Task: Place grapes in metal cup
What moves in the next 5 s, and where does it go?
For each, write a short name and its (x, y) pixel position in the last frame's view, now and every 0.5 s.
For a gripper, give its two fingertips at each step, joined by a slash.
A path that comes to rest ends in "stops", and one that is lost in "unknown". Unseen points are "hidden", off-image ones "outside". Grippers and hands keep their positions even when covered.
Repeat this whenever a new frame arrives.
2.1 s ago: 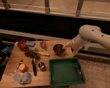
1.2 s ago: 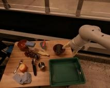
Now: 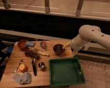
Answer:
robot's right gripper: (64, 48)/(74, 56) (62, 48)/(73, 55) (48, 48)/(60, 52) (41, 49)/(53, 52) (41, 49)/(53, 50) (36, 46)/(47, 46) (29, 45)/(40, 45) (26, 46)/(38, 45) (23, 47)/(34, 46) (21, 51)/(32, 50) (22, 51)/(32, 50)

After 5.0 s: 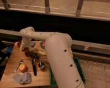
bunch of dark grapes: (31, 54) (31, 54) (31, 54) (31, 54) (31, 54) (31, 54) (31, 53) (32, 52) (36, 53) (37, 55) (38, 55)
robot's right gripper: (22, 51)/(32, 50) (24, 52)/(34, 51) (26, 52)/(36, 52) (27, 53)/(36, 52) (28, 55)/(35, 55) (31, 55)/(32, 55) (31, 52)/(32, 52) (33, 50)/(33, 50) (37, 52)/(38, 52) (38, 53)/(38, 53) (39, 54)/(39, 54)

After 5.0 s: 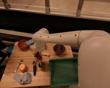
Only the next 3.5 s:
bunch of dark grapes: (38, 55) (40, 57) (42, 60) (43, 64) (42, 65) (41, 63) (40, 62) (40, 61)
metal cup: (42, 66) (42, 66) (42, 66) (42, 66) (42, 66) (42, 65) (41, 64) (42, 64)
robot's right gripper: (39, 54)/(39, 54) (43, 55)/(44, 55) (44, 57)/(44, 57) (44, 63)/(45, 63) (44, 63)/(44, 63) (40, 62)/(44, 63) (36, 61)/(46, 63) (36, 59)/(47, 61)

